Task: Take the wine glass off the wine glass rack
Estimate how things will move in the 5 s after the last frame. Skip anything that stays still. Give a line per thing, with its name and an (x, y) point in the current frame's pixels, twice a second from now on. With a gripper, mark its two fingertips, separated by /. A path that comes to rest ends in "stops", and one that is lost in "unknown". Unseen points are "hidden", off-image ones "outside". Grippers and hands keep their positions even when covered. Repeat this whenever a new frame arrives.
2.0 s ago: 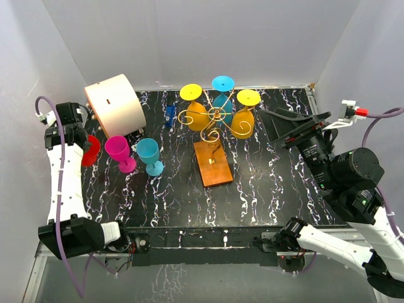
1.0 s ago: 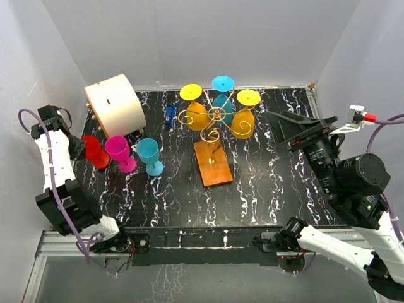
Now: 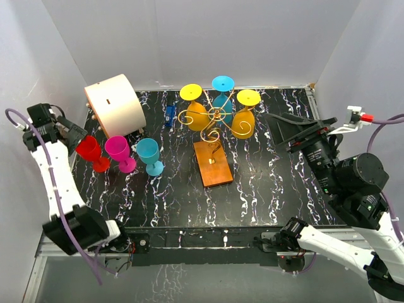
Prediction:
robot's left gripper: (67, 162)/(82, 140) (101, 133)/(123, 123) (130, 151)/(151, 161) (129, 153)/(150, 165) (130, 152)/(150, 163) (131, 150)/(152, 160) stops
robot's right gripper: (264, 112)/(281, 112) (259, 125)/(284, 125) (238, 109)/(268, 107) (238, 91)/(268, 90) (241, 89)/(269, 88) (231, 94)/(258, 91) (233, 97)/(260, 94) (234, 100)/(260, 97) (237, 99)/(258, 97) (241, 97)/(263, 95) (233, 100)/(253, 95)

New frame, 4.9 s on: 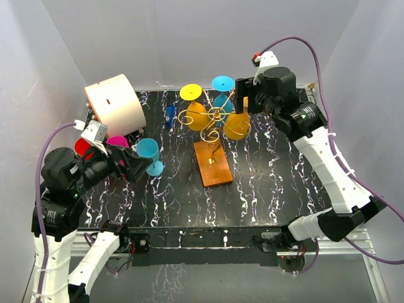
yellow wine glass: (243, 116) (238, 109) (246, 103) (268, 105) (266, 83) (194, 104) (167, 124) (170, 123) (163, 131) (151, 129) (98, 130)
robot's left gripper: (133, 150)/(153, 159) (133, 151)/(153, 160) (132, 151)/(152, 160) (132, 152)/(152, 159) (137, 143)/(153, 147) (154, 129)/(154, 133) (149, 134)/(149, 136) (139, 138)/(144, 141) (147, 138)/(148, 138) (141, 139)/(142, 139) (85, 139)/(86, 138)
robot's right gripper: (235, 100)/(256, 96) (230, 91)/(250, 88) (240, 85)/(261, 83) (262, 87)/(286, 86) (280, 69)/(303, 71) (221, 78)/(225, 79) (192, 97)/(192, 100) (200, 96)/(199, 97) (187, 107)/(185, 108) (196, 111)/(201, 107) (292, 100)/(307, 92)

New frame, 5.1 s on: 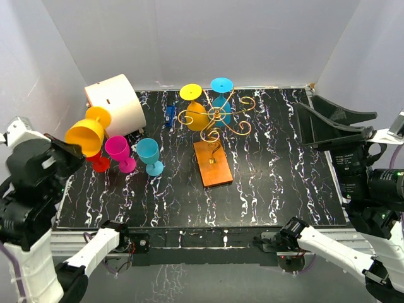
yellow wine glass: (89, 131) (75, 161) (92, 169) (101, 175) (99, 170) (97, 169) (100, 173) stops
robot's left gripper: (77, 146)/(78, 145) (60, 170)/(62, 169) (81, 180)/(82, 179) (91, 183)/(92, 182) (89, 177)/(89, 176) (87, 177)/(88, 176) (91, 182)/(94, 177) (77, 185)/(90, 162) (69, 165)/(88, 143) (114, 148)/(137, 145) (136, 148)/(154, 156)
robot's right gripper: (296, 100)/(311, 94) (289, 102)/(310, 97) (274, 101)/(296, 96) (273, 102)/(295, 96) (274, 104)/(296, 98) (272, 104)/(294, 99) (269, 106)/(291, 100) (268, 105)/(291, 100) (262, 104)/(290, 100) (226, 102)/(254, 96) (214, 92)/(243, 86)

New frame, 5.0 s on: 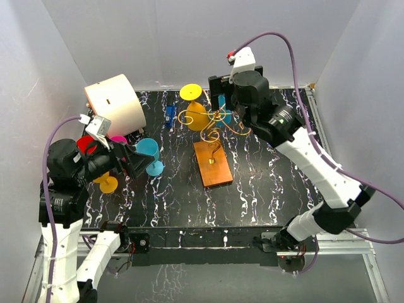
blue wine glass: (221, 102) (221, 102) (221, 102) (221, 102) (220, 102) (220, 100) (220, 100) (221, 96) (224, 94) (226, 96) (228, 101)
robot's right gripper: (214, 92)/(243, 86) (212, 90)/(238, 83) (210, 90)/(235, 83) (210, 91)/(234, 85) (208, 88)/(232, 82) (210, 85)/(229, 81) (210, 85)/(229, 81) (212, 79)/(232, 76) (216, 79)/(236, 75) (222, 79)/(241, 77) (221, 84)/(240, 81)

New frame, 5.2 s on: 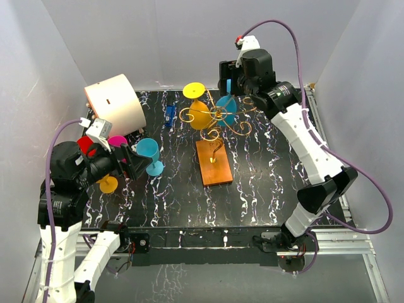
blue wine glass: (229, 102) (220, 102) (217, 97) (230, 90) (249, 86) (229, 95) (197, 110) (174, 126) (165, 130) (160, 134) (147, 150)
robot's left gripper: (132, 151)/(152, 158) (132, 151)/(152, 159) (131, 151)/(151, 158) (131, 151)/(151, 158) (125, 152)/(147, 150) (138, 143)/(151, 139) (155, 129)/(151, 129) (154, 133)/(150, 133) (150, 137)/(150, 137) (146, 141)/(146, 141) (125, 161)/(126, 161)
robot's right gripper: (220, 84)/(240, 81) (212, 84)/(231, 81) (209, 79)/(228, 76) (222, 71)/(242, 69) (247, 67)/(269, 67) (267, 55)/(288, 57) (224, 82)/(225, 81) (206, 95)/(200, 96) (192, 98)/(188, 99) (194, 106)/(197, 104) (229, 97)/(242, 92)

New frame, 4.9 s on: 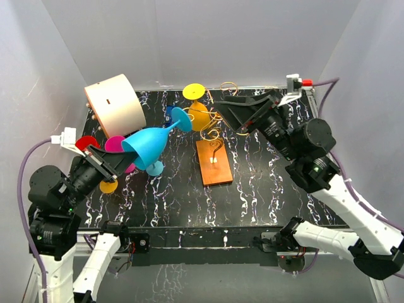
blue wine glass: (155, 140) (127, 176) (118, 183) (124, 176) (124, 173) (123, 174) stops
robot's left gripper: (136, 152)/(137, 152) (108, 188)/(109, 187) (106, 191)/(107, 190) (112, 182)/(113, 181) (112, 178)/(113, 177) (111, 178)/(114, 176) (104, 173)/(119, 164) (103, 164)/(127, 151) (120, 153)/(141, 143) (132, 147)/(149, 137) (140, 131)/(155, 118)
robot's right gripper: (216, 101)/(226, 96) (245, 92)/(263, 87) (248, 93)/(268, 89) (250, 93)/(271, 89) (251, 93)/(272, 90) (248, 93)/(270, 90) (236, 95)/(258, 91) (211, 95)/(234, 90) (195, 97)/(218, 92) (197, 96)/(221, 91) (204, 94)/(227, 88)

